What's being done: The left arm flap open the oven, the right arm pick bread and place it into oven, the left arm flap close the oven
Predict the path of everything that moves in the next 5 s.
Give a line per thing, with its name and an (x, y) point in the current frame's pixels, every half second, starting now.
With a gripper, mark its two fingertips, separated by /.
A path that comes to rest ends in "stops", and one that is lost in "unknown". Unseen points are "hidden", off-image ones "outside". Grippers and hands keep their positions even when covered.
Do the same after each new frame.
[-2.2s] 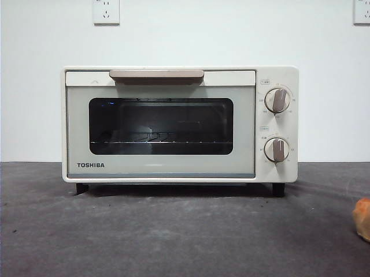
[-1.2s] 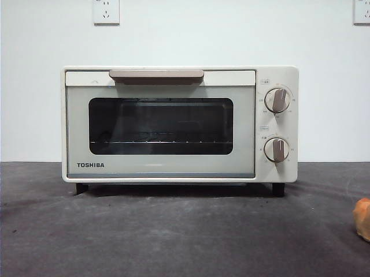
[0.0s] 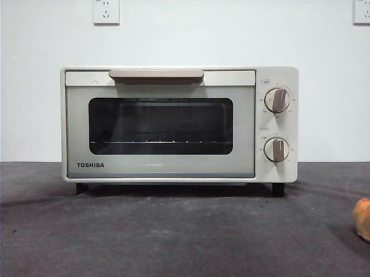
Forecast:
golden bread loaf: (365, 220) (365, 220) (365, 220) (365, 220) (365, 220) (365, 218) (366, 130) hidden hidden hidden hidden
left gripper: outside outside (28, 4)/(31, 0) (30, 3)/(32, 0) (30, 3)/(32, 0) (30, 3)/(33, 0) (51, 4)/(54, 1) (121, 47)/(126, 42) (149, 68)/(154, 65) (148, 75)/(153, 71) (136, 88)/(141, 84)
right gripper: outside outside outside (340, 116)/(346, 114) (360, 217)/(368, 206) (368, 236)/(369, 222) (369, 130)/(369, 118) outside outside outside outside

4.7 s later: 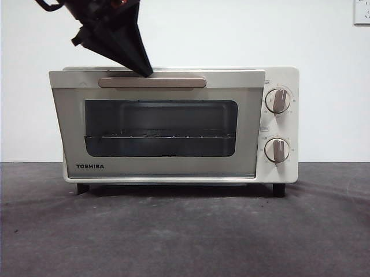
golden bread loaf: hidden hidden hidden hidden (356, 6) (237, 62) (200, 101) (195, 119) (200, 121) (199, 119) (199, 122)
oven door with glass window: (158, 123) (156, 130) (153, 152) (151, 183) (151, 193) stops
left gripper: (146, 76)/(152, 73) (133, 98)/(138, 94) (125, 144)/(131, 138) (120, 177)/(128, 170) (100, 52)/(108, 46) outside outside outside outside outside outside
right gripper: outside outside outside outside outside (198, 57)/(227, 73) (188, 87)/(213, 102) (186, 108)/(210, 122) (176, 106)/(214, 129) (174, 91)/(217, 120) (176, 86)/(224, 117)

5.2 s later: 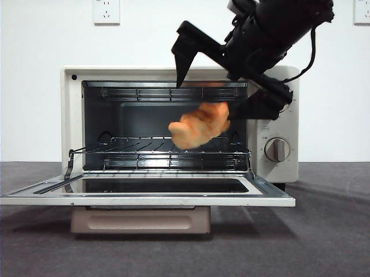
golden bread loaf: (200, 125) (209, 133) (209, 133) (209, 133) (209, 133) (209, 133) (209, 133) (210, 132) (210, 127) stops
oven door with glass window: (151, 192) (151, 192) (151, 192) (151, 192) (151, 192) (151, 192) (151, 192) (151, 187) (152, 161) (158, 130) (161, 123)
left gripper: outside outside outside outside outside outside outside (9, 222)/(15, 218) (33, 189)/(38, 185) (63, 132)/(66, 129) (70, 87)/(72, 83)
right gripper: (177, 87)/(228, 118) (169, 88)/(224, 118) (182, 19)/(251, 60) outside outside outside outside outside outside outside outside

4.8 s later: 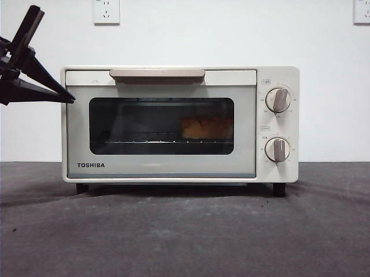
left gripper: (73, 102)/(75, 99) (67, 68)/(69, 64) outside outside outside outside outside outside outside outside outside

